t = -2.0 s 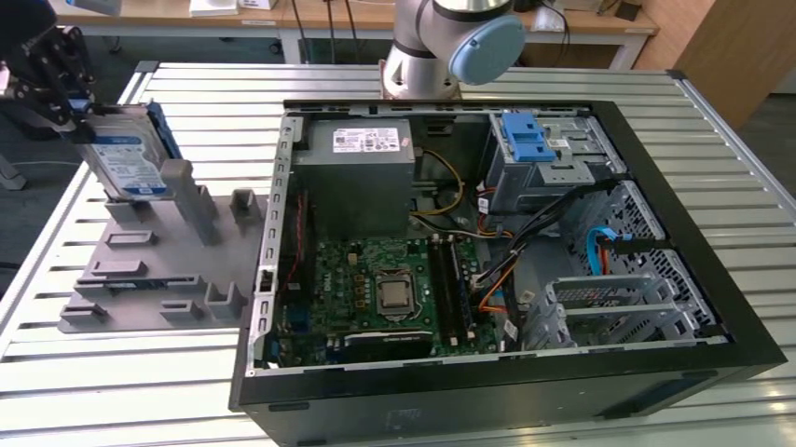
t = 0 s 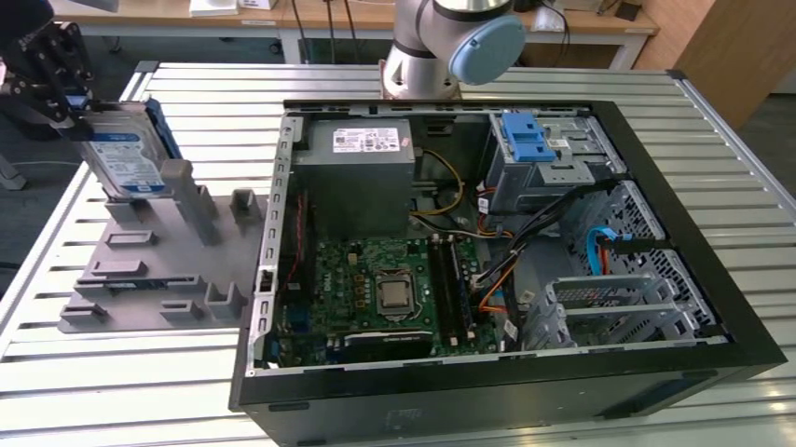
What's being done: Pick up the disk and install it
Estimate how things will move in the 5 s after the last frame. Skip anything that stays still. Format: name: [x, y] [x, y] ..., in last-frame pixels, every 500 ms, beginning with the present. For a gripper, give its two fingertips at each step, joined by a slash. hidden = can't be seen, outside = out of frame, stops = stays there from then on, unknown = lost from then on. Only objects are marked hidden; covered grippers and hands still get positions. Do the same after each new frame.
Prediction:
hard disk in blue caddy: [128, 149] [127, 147] [126, 145] [126, 143] [124, 141] [123, 138] [122, 136] [121, 133] [120, 132] stops
black robot gripper: [83, 139]/[91, 119] [82, 136]/[90, 116] [80, 134]/[89, 114] [78, 132]/[87, 112] [77, 129]/[85, 109] [75, 126]/[84, 106] [73, 124]/[82, 104] [71, 121]/[80, 101] [70, 119]/[78, 99] stops

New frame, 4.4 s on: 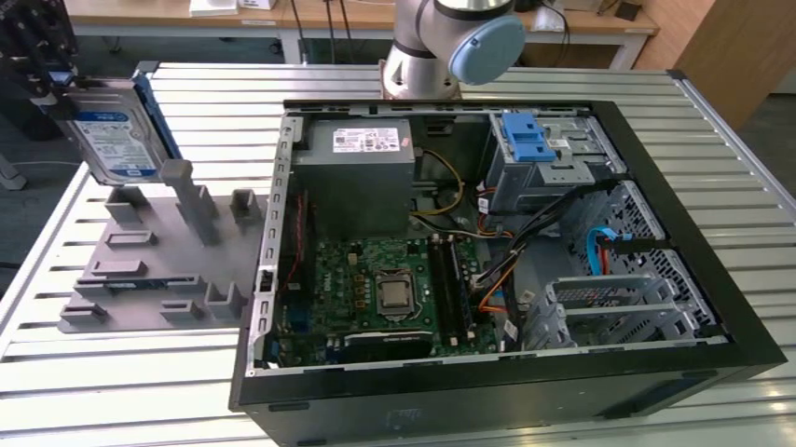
hard disk in blue caddy: [119, 130] [118, 128] [117, 126] [116, 123] [115, 121] [114, 119] stops
black robot gripper: [68, 118]/[77, 98] [67, 115]/[75, 95] [65, 113]/[74, 93] [63, 110]/[72, 90] [61, 107]/[70, 87] [60, 105]/[69, 85] stops

